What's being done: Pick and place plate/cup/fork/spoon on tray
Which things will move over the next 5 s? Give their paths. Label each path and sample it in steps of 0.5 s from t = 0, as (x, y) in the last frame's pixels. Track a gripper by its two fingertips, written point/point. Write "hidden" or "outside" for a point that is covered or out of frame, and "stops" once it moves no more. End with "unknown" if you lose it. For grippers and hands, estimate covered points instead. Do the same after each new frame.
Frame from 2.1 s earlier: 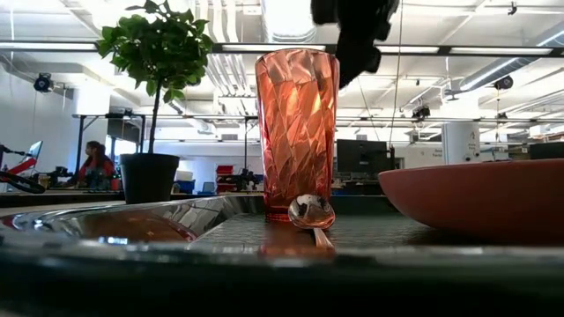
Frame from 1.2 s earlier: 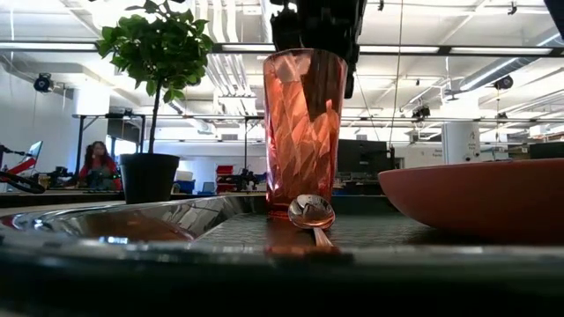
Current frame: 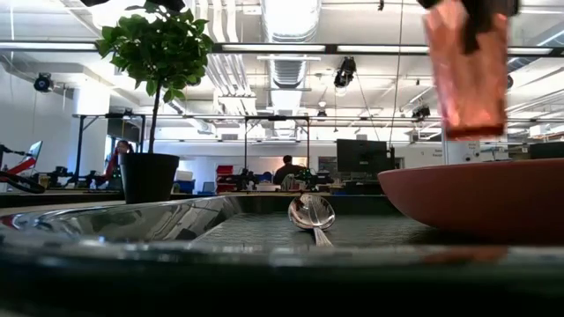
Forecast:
pink faceted cup: (470, 69) (538, 120) (543, 133) (542, 135) stops
robot's left gripper: (182, 5)/(182, 5) (182, 5)/(182, 5) (184, 3)/(184, 3) (184, 3)/(184, 3) (183, 6)/(183, 6) (183, 7)/(183, 7) (183, 7)/(183, 7) (183, 7)/(183, 7) (185, 42)/(185, 42) (255, 144)/(255, 144) (240, 189)/(240, 189)
robot's right gripper: (468, 48)/(468, 48) (537, 92)/(537, 92) (548, 108)/(549, 108) (519, 73)/(524, 78) (505, 39)/(510, 45) (532, 26)/(537, 32) outside outside outside (498, 4)/(498, 4) (498, 5)/(498, 6)

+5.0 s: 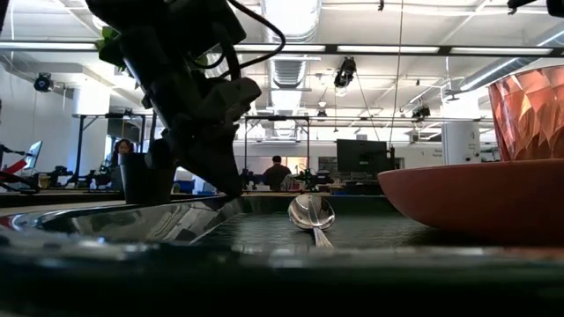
pink faceted cup: (541, 139) (477, 140) (418, 142) (389, 143) stops
terracotta plate: (485, 201) (440, 195) (398, 192) (375, 191) stops
silver metal tray: (282, 252) (282, 247) (282, 241) (282, 235) stops
silver spoon: (314, 220) (240, 211) (182, 205) (159, 203) stops
robot's left gripper: (240, 189)/(240, 189) (215, 206)/(215, 206) (150, 202)/(150, 202) (187, 134)/(187, 134) (179, 99)/(179, 99) (175, 107)/(175, 107) (246, 145)/(255, 139) (261, 177)/(269, 176) (245, 178)/(254, 177) (250, 193)/(259, 192) (250, 196)/(258, 194)
robot's right gripper: (498, 5)/(498, 6) (496, 6)/(496, 7) (495, 6)/(495, 6) (509, 36)/(509, 36) (552, 144)/(552, 145) (497, 69)/(497, 69) outside outside outside outside outside

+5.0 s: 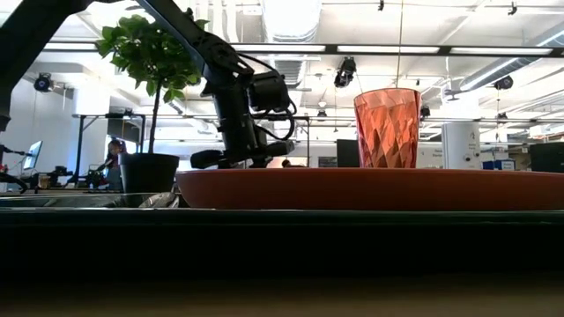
fork with orange handle: hidden hidden hidden hidden hidden hidden hidden hidden hidden (256, 118) (179, 123)
robot's left gripper: (250, 196)/(258, 194) (262, 211)/(271, 209) (274, 169)/(282, 166) (247, 182)/(254, 181) (259, 191)/(266, 189) (256, 194)/(267, 192) (250, 196)/(261, 194) (248, 210)/(259, 209) (257, 206)/(257, 206) (262, 121)/(262, 121) (199, 102)/(199, 102)

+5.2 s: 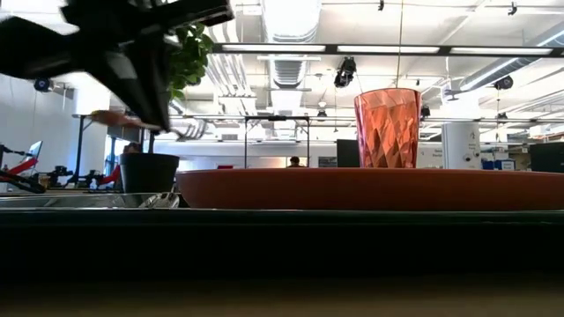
fork with orange handle: (148, 125) (115, 140) (82, 155) (78, 172) (80, 188) (85, 200) (95, 204) stops
robot's left gripper: (165, 129)/(165, 129) (93, 124)/(93, 124) (87, 157)/(87, 157) (78, 197)/(78, 197) (74, 227)/(74, 227) (70, 227)/(74, 226) (72, 217)/(78, 216) (170, 91)/(174, 89) (77, 91)/(80, 90) outside (19, 203)/(19, 203)
robot's right gripper: outside outside outside outside outside outside outside outside (550, 89)/(550, 90) (545, 113)/(545, 113) (508, 62)/(508, 62)

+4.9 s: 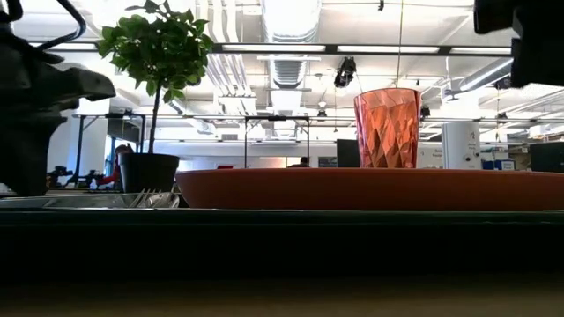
pink faceted cup: (389, 143) (389, 143) (405, 143) (415, 143) (417, 143) (417, 143) (417, 143) (417, 143) (415, 143) (415, 143) (410, 143)
terracotta plate: (375, 191) (375, 191) (389, 191) (397, 191) (399, 191) (399, 191) (399, 191) (399, 191) (397, 191) (397, 191) (392, 191)
silver spoon: (159, 203) (159, 203) (187, 202) (201, 202) (204, 202) (204, 202) (204, 202) (204, 202) (201, 202) (201, 202) (196, 202)
fork with orange handle: (99, 205) (99, 205) (130, 204) (146, 203) (149, 203) (149, 203) (149, 203) (149, 203) (146, 203) (146, 203) (141, 203)
robot's left gripper: (28, 196)/(28, 196) (27, 225)/(27, 225) (109, 208)/(109, 208) (145, 207)/(145, 207) (129, 207)/(129, 207) (121, 209)/(121, 209) (121, 208)/(121, 208) (121, 207)/(121, 207) (123, 207)/(123, 207) (133, 205)/(133, 205) (107, 207)/(107, 207)
robot's right gripper: (513, 73)/(513, 73) (474, 14)/(474, 14) outside outside outside outside (534, 171)/(535, 171) (554, 180)/(554, 180) (548, 211)/(548, 211) (531, 206)/(531, 206) (512, 200)/(512, 200)

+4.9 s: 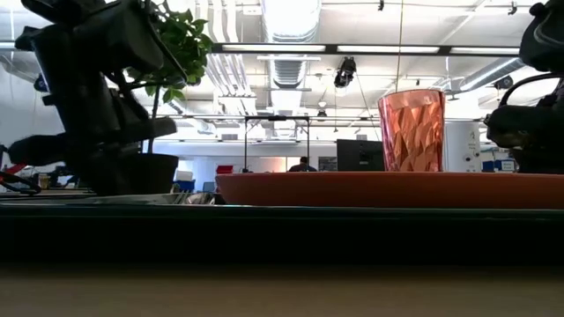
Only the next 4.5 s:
pink faceted cup: (412, 143) (403, 143) (390, 144) (390, 144) (391, 144) (394, 144) (394, 144) (391, 144) (382, 144) (374, 145)
terracotta plate: (394, 191) (383, 191) (364, 191) (362, 191) (363, 191) (367, 191) (367, 191) (360, 191) (343, 191) (327, 191)
silver spoon: (198, 202) (187, 202) (172, 202) (171, 202) (173, 202) (176, 202) (176, 202) (173, 201) (167, 201) (160, 200)
fork with orange handle: (144, 203) (132, 203) (119, 203) (118, 203) (120, 203) (123, 203) (123, 203) (121, 203) (116, 203) (111, 202)
robot's left gripper: (126, 206)/(126, 206) (78, 190)/(78, 190) (38, 192)/(38, 192) (57, 228)/(57, 228) (107, 209)/(107, 209) (121, 205)/(121, 205) (116, 199)/(116, 199) (106, 188)/(106, 188) (100, 176)/(100, 176) (100, 176)/(100, 176)
robot's right gripper: (514, 202)/(514, 202) (499, 195)/(500, 195) (485, 185)/(486, 185) (467, 150)/(467, 150) (459, 103)/(459, 103) (457, 65)/(457, 65) outside outside outside outside

